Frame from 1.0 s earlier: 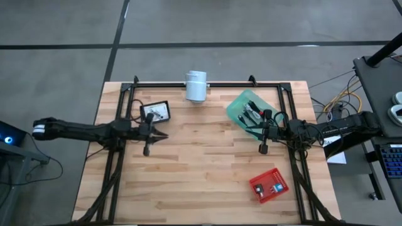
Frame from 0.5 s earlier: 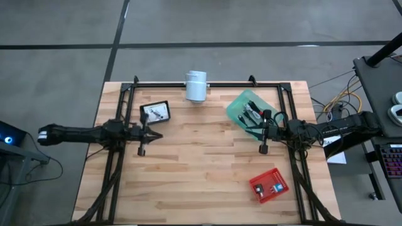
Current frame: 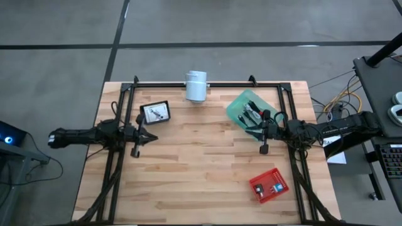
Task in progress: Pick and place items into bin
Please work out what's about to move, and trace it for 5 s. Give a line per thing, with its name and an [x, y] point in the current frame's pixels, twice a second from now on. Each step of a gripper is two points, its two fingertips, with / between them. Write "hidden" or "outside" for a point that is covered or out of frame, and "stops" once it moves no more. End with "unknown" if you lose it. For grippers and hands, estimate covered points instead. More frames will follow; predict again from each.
robot's right gripper: [244, 130]/[244, 129] [246, 135]/[246, 133] [251, 142]/[251, 142] [253, 134]/[253, 134] stops

